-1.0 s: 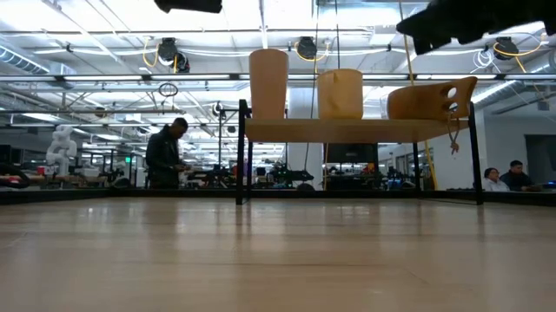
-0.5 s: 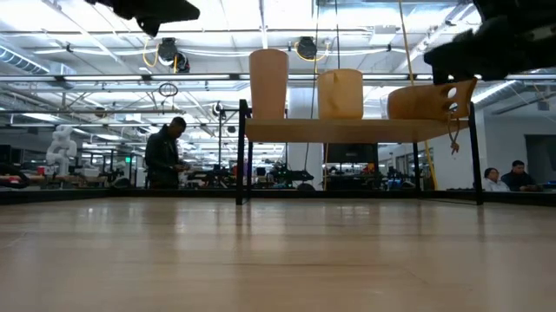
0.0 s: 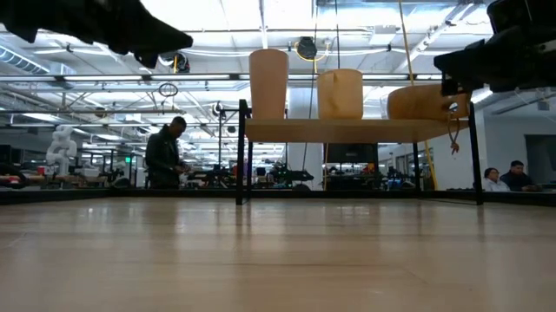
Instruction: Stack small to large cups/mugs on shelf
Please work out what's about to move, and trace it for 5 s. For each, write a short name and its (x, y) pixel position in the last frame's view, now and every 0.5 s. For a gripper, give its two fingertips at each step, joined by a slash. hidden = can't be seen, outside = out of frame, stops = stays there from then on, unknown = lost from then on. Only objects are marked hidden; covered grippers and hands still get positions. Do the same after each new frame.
robot's left gripper: (192, 41)/(192, 41) (183, 67)/(182, 66) (161, 82)/(161, 81) (153, 66)/(153, 66) (142, 76)/(142, 76) (135, 84)/(135, 84) (129, 78)/(129, 78) stops
robot's right gripper: (436, 69)/(436, 69) (440, 69)/(440, 69) (442, 70)/(442, 70) (444, 67)/(444, 67) (444, 70)/(444, 70) (444, 70)/(444, 70) (444, 68)/(444, 68) (455, 45)/(455, 45) (461, 44)/(461, 44) (452, 55)/(452, 55) (449, 77)/(449, 77)

